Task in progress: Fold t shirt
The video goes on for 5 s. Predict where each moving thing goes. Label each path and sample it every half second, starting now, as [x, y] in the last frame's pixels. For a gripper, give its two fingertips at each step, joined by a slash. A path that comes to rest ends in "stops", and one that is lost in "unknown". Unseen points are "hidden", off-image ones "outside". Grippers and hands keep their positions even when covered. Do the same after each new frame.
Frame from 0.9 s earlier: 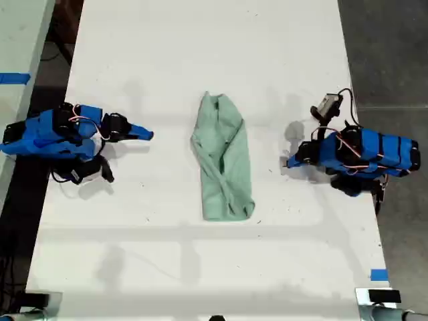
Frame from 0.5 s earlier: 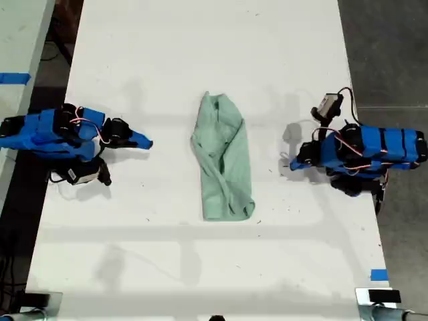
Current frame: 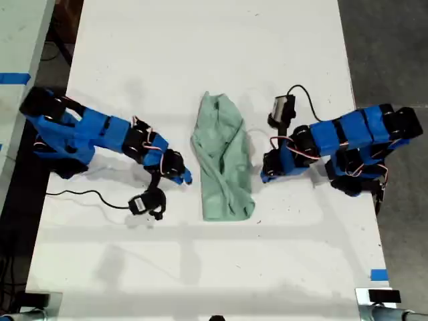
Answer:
green t-shirt: [223, 159] [223, 159] [221, 160] [220, 160] [221, 159] [220, 155] [219, 150] [221, 140] [222, 131] stops
robot's left gripper: [185, 182]/[188, 182] [204, 203]/[217, 204] [207, 207]/[217, 209] [206, 208]/[213, 209] [203, 207]/[214, 208] [204, 208]/[204, 208] [201, 202]/[201, 202] [209, 141]/[210, 141] [202, 102]/[210, 98] [177, 85]/[179, 84] [146, 151]/[146, 151]
robot's right gripper: [263, 177]/[264, 178] [251, 184]/[263, 186] [244, 195]/[254, 196] [241, 202]/[248, 203] [241, 203]/[243, 203] [238, 205]/[241, 205] [234, 205]/[237, 206] [227, 139]/[229, 140] [261, 103]/[273, 110] [291, 101]/[294, 102] [289, 161]/[290, 162]

